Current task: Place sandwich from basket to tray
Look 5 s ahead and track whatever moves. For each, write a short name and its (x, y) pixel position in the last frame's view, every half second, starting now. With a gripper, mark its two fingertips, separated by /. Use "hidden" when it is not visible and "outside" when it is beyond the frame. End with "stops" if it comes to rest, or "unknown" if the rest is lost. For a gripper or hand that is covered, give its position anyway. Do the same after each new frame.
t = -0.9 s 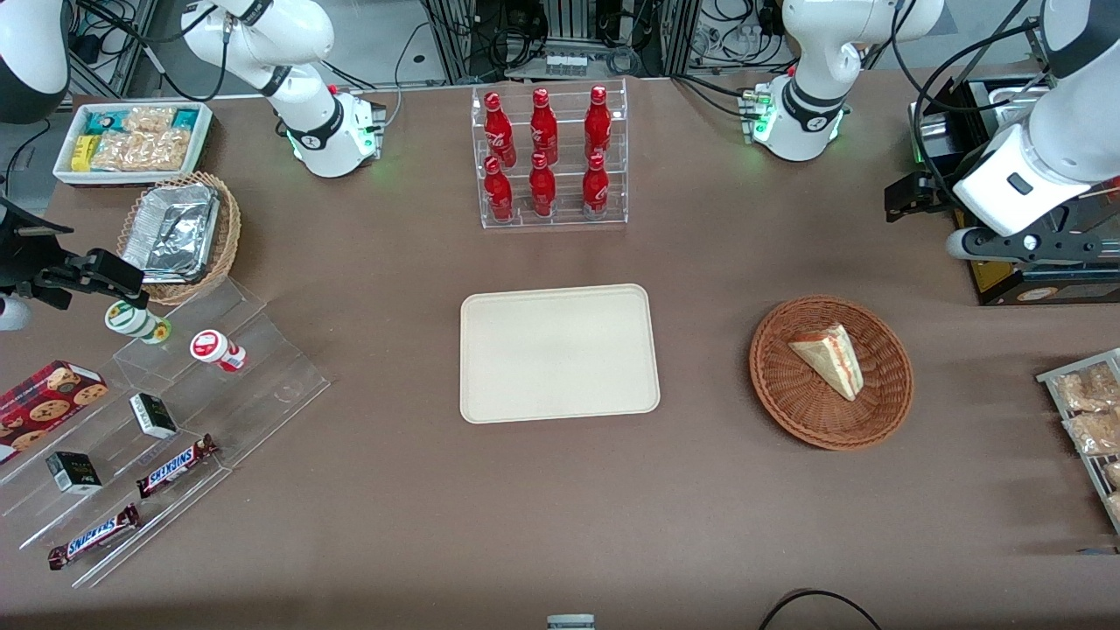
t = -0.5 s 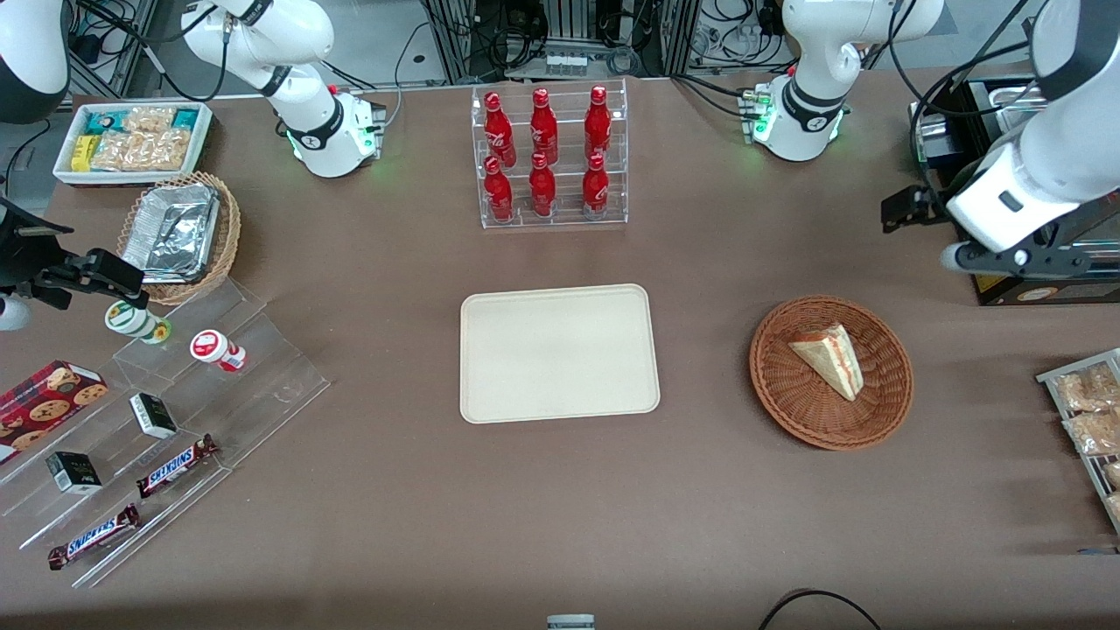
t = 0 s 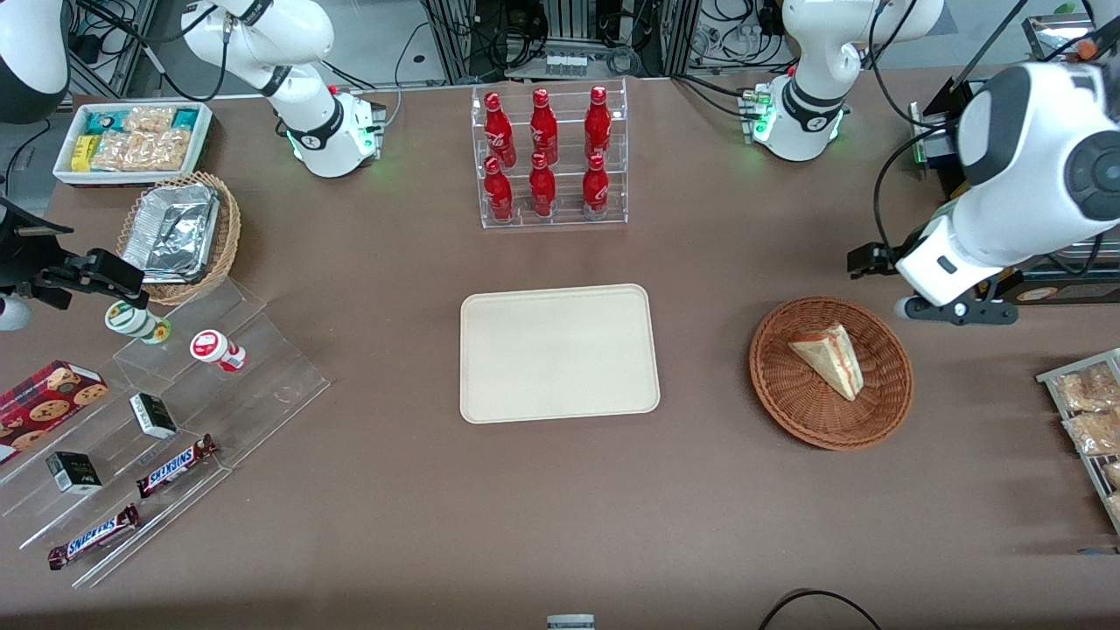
triangular sandwich: (831, 357) (831, 357) (831, 357) (831, 357) (832, 357) (833, 356) (834, 354) (822, 348) (758, 342) (659, 340) (586, 340)
gripper: (857, 273)/(919, 276) (838, 301)/(893, 302) (846, 321)/(893, 303) (833, 351)/(864, 317) (826, 359)/(856, 324) (814, 360)/(844, 327) (813, 358)/(835, 334) (821, 333)/(832, 325) (752, 313)/(760, 310) (655, 307)/(663, 306) (582, 310)/(590, 308)

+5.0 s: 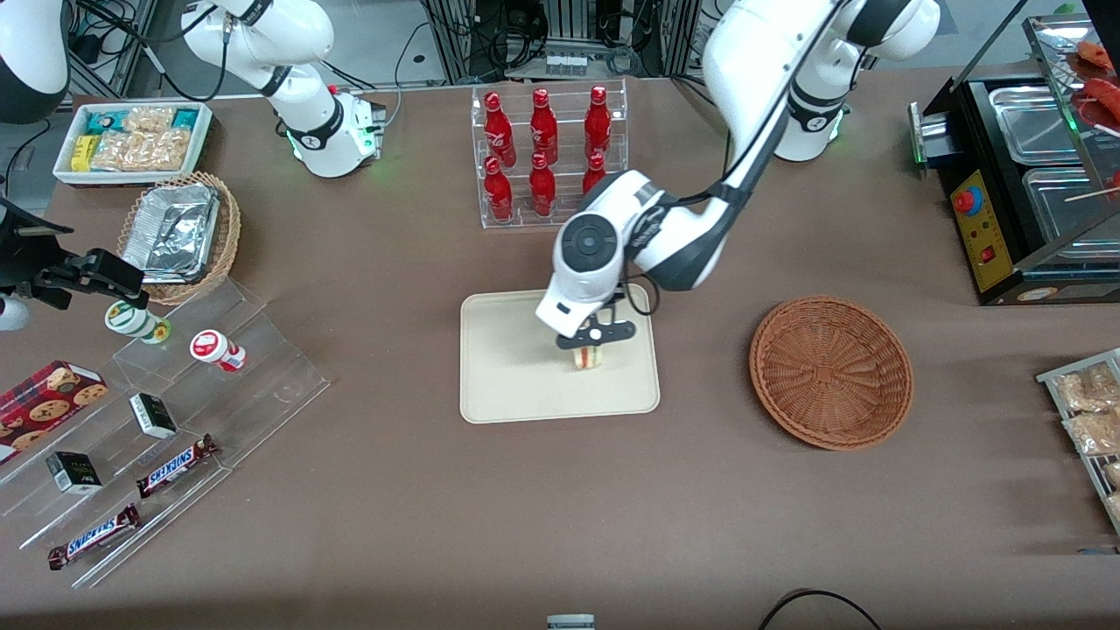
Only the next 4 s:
triangular sandwich: (586, 340) (570, 348) stops
gripper: (582, 310)/(590, 308) (558, 325)/(565, 323) (559, 333)/(566, 331) (552, 335)/(572, 330) (533, 324)/(582, 314) (590, 310)/(646, 306) (688, 309)/(748, 311) (765, 292)/(828, 294) (837, 256)/(903, 258)

